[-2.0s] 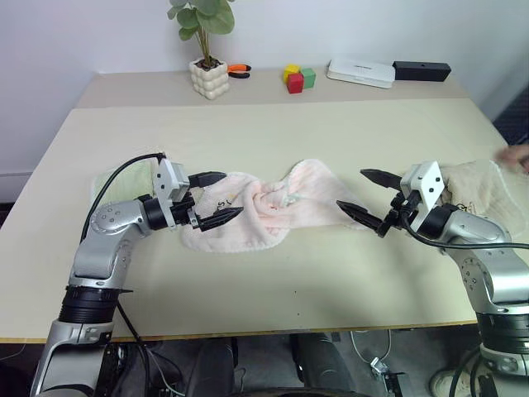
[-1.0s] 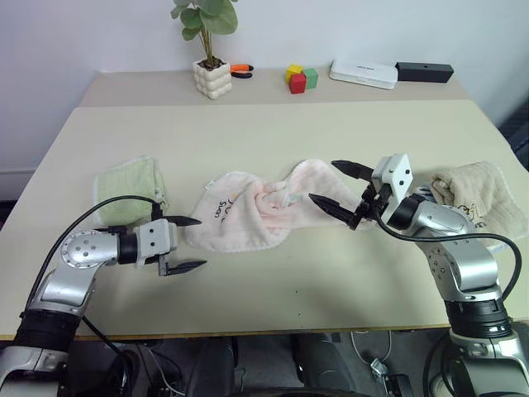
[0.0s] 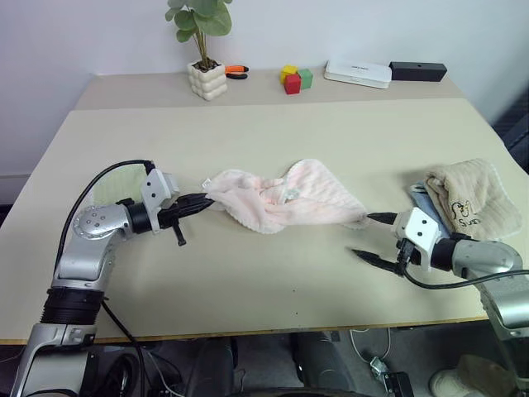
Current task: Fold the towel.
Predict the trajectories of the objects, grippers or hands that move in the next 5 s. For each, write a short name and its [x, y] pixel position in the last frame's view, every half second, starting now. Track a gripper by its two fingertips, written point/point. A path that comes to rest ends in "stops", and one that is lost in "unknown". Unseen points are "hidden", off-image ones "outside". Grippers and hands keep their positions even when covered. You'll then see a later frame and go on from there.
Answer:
pink towel: [283, 198] [286, 199] [288, 201] [291, 202] [292, 203] [292, 204] [287, 194] [276, 168] [272, 155] [275, 165] [282, 201]
left gripper: [212, 196]/[215, 200] [209, 191]/[213, 196] [206, 185]/[210, 189] [203, 179]/[207, 183] [204, 183]/[208, 187] [205, 187]/[209, 191] [199, 174]/[203, 178] [181, 135]/[184, 138] [181, 149]/[184, 152] [197, 189]/[200, 193] [187, 224]/[190, 231]
right gripper: [366, 215]/[350, 250] [361, 211]/[348, 236] [361, 208]/[347, 234] [361, 204]/[346, 232] [358, 213]/[348, 231] [350, 225]/[347, 233] [351, 208]/[350, 213] [360, 156]/[359, 159] [368, 159]/[367, 163] [385, 182]/[384, 186] [397, 233]/[397, 238]

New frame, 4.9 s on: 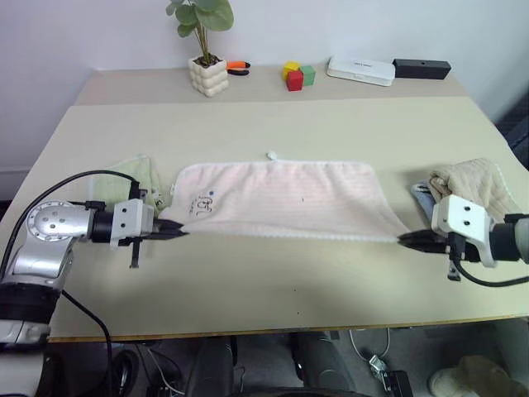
left gripper: [186, 227]/[189, 233] [189, 215]/[193, 220] [199, 200]/[203, 204] [200, 196]/[203, 199] [194, 179]/[209, 212] [193, 165]/[211, 194] [212, 109]/[224, 115] [213, 142]/[226, 148] [213, 174]/[228, 181] [214, 166]/[228, 191] [223, 165]/[234, 201]
right gripper: [398, 237]/[398, 242] [396, 214]/[395, 219] [376, 179]/[375, 184] [367, 174]/[366, 178] [366, 175]/[364, 182] [375, 153]/[355, 184] [356, 124]/[343, 131] [356, 151]/[343, 153] [356, 177]/[344, 174] [388, 204]/[364, 196] [395, 218]/[365, 205]

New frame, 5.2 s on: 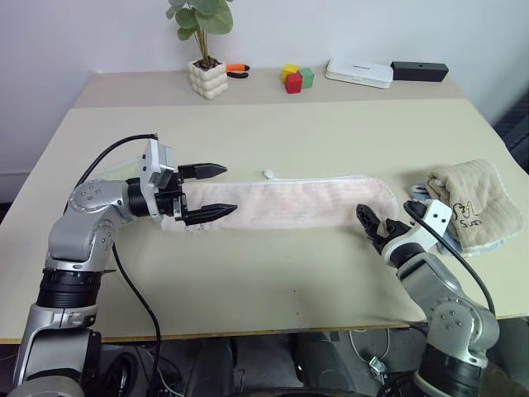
pink towel: [280, 204] [280, 201] [288, 198] [277, 196] [264, 198] [261, 201] [258, 204] [257, 206] [257, 206] [263, 206] [272, 205]
left gripper: [228, 169]/[238, 207] [225, 164]/[240, 200] [217, 155]/[234, 190] [206, 154]/[225, 187] [205, 160]/[224, 191] [210, 168]/[230, 196] [215, 175]/[235, 201] [211, 207]/[230, 214] [209, 230]/[217, 220] [196, 224]/[202, 211] [210, 205]/[213, 198]
right gripper: [388, 219]/[359, 204] [379, 203]/[373, 201] [389, 178]/[383, 178] [330, 182]/[326, 185] [288, 187]/[285, 192] [290, 171]/[287, 175] [293, 156]/[288, 158] [289, 185]/[280, 189] [297, 174]/[275, 195] [327, 166]/[310, 195] [344, 168]/[328, 202]

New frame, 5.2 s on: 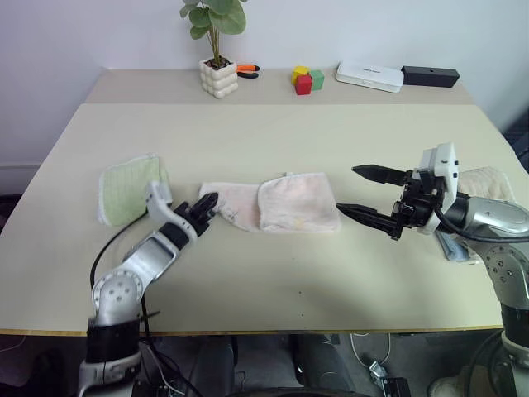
pink towel: [275, 204] [300, 195] [311, 202] [313, 203] [312, 203] [308, 206] [304, 206] [303, 205] [303, 205] [306, 205] [304, 190]
left gripper: [215, 198]/[218, 193] [303, 194]/[308, 192] [334, 212]/[346, 222] [328, 183]/[351, 206] [301, 152]/[310, 156] [301, 178]/[306, 179] [279, 179]/[287, 182] [256, 141]/[283, 148] [266, 174]/[286, 175] [285, 212]/[294, 208] [287, 194]/[294, 190]
right gripper: [351, 169]/[335, 205] [365, 158]/[344, 194] [386, 148]/[360, 181] [412, 119]/[376, 140] [359, 139]/[346, 143] [333, 177]/[327, 178] [337, 190]/[331, 189] [353, 161]/[325, 174] [365, 163]/[337, 189] [372, 172]/[350, 208] [376, 180]/[357, 219]

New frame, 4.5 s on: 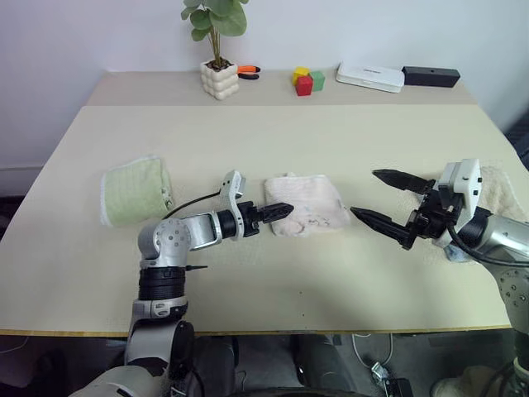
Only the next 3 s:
pink towel: [306, 205] [304, 190] [288, 155] [194, 149] [116, 148] [123, 166] [126, 180]
left gripper: [285, 212]/[294, 208] [287, 194]/[294, 190] [278, 156]/[282, 153] [190, 153]/[193, 148] [117, 154]/[120, 150] [133, 178]/[135, 171] [146, 204]/[148, 194]
right gripper: [372, 172]/[350, 208] [376, 180]/[357, 219] [370, 180]/[355, 221] [353, 173]/[340, 211] [340, 167]/[329, 204] stops

